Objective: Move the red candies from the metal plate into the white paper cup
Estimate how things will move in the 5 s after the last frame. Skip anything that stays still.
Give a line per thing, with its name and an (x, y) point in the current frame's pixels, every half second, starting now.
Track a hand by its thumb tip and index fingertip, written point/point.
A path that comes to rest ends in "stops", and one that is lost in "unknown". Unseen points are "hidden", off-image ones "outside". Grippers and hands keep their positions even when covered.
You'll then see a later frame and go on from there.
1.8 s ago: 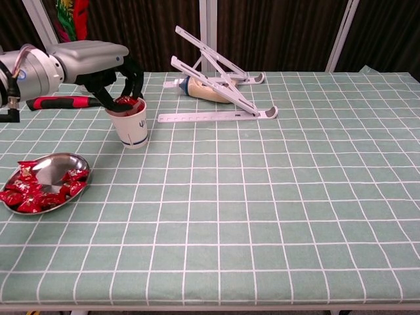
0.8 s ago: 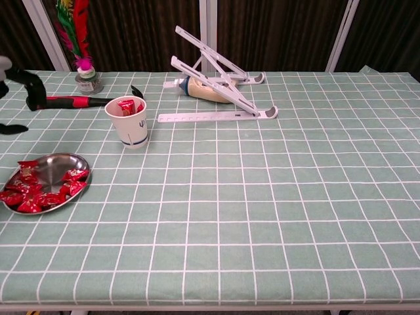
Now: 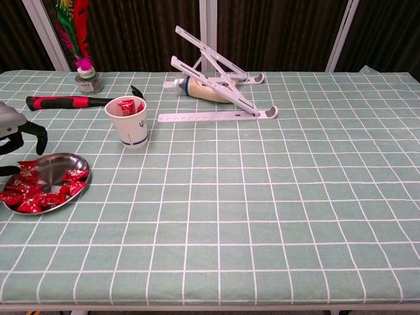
red wrapped candy: (28, 171) (28, 171) (30, 173) (43, 128) (93, 87) (123, 102) (127, 107) stops
red wrapped candy: (51, 199) (52, 198) (54, 195) (54, 195) (54, 195) (54, 195) (54, 195) (54, 195) (54, 195) (54, 194) (54, 187)
five-fingered robot hand: (19, 170)/(39, 154) (20, 179)/(41, 164) (25, 180)/(36, 169) (40, 138)/(50, 126) (91, 95)/(100, 85) (119, 107)/(129, 98) (93, 101)/(113, 82) (33, 161)/(47, 142) (35, 200)/(53, 176) (50, 203)/(65, 182) (51, 195)/(57, 181)

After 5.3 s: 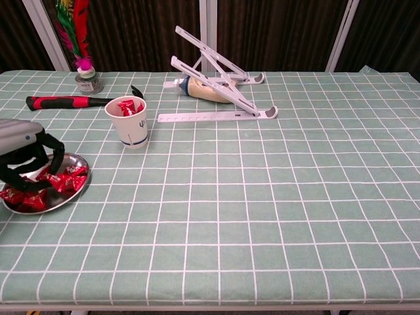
red wrapped candy: (53, 179) (93, 127) (119, 103) (121, 112) stops
red wrapped candy: (35, 201) (35, 201) (35, 201) (35, 201) (35, 201) (35, 201) (35, 200) (45, 196) (46, 193) (53, 162) (77, 101)
five-fingered robot hand: (50, 184)/(52, 173) (90, 131)/(91, 120) (115, 103)/(119, 94) (99, 107)/(112, 93) (66, 127)/(85, 105) (44, 173)/(61, 155) (20, 195)/(41, 171) (35, 202)/(53, 178) (37, 198)/(49, 182) (48, 168)/(54, 156) (77, 108)/(81, 96)

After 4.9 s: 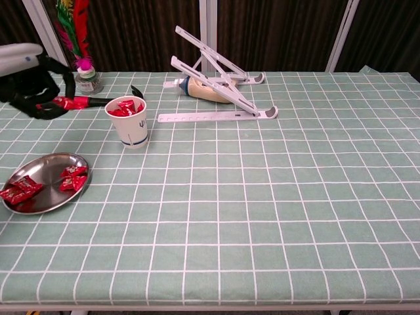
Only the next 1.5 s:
red wrapped candy: (66, 103) (125, 92) (130, 106) (130, 106)
five-fingered robot hand: (66, 110)/(70, 98) (122, 97)/(125, 87) (117, 107)/(132, 95) (30, 73)/(48, 38)

